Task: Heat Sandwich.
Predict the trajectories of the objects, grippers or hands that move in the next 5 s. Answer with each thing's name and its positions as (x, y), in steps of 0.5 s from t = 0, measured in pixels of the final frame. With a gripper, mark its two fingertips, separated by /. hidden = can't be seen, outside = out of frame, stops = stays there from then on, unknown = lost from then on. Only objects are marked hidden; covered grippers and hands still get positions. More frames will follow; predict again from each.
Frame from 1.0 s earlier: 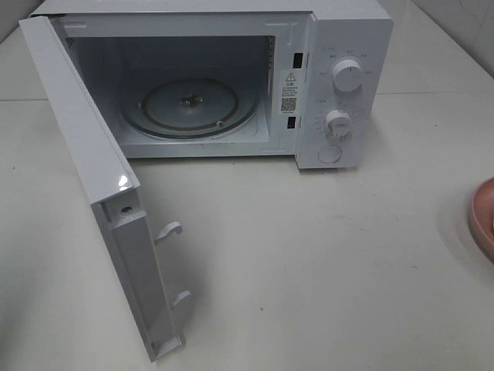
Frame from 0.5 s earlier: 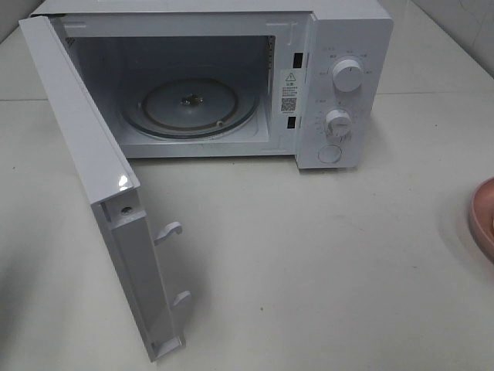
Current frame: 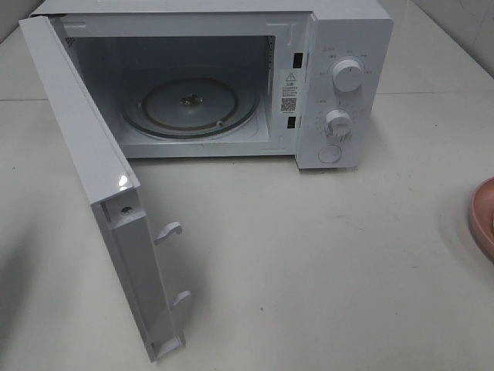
microwave door: (99, 176) (99, 176) (124, 164) (151, 146) (175, 113) (178, 102) (178, 101) (178, 97) stops
black robot gripper: outside (2, 178)/(0, 138) (55, 171)/(52, 131) (111, 164)/(108, 125) (173, 149)/(164, 114) (221, 133)/(206, 102) (266, 121)/(248, 93) (300, 117)/(281, 89) (315, 115)/(294, 88) (321, 114)/(298, 87) (314, 119)/(290, 93)

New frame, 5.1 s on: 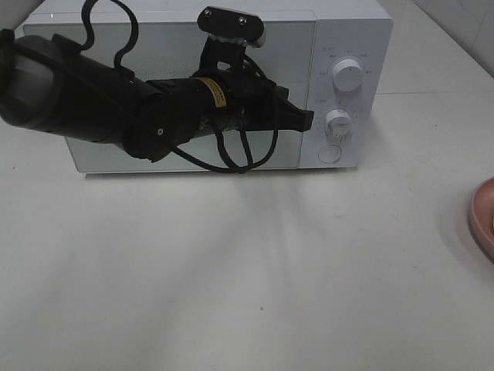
black robot gripper: (313, 121)/(289, 94) (272, 151)/(258, 121) (231, 182)/(227, 148) (162, 192)/(163, 160) (49, 168)/(49, 150) outside outside outside outside outside outside

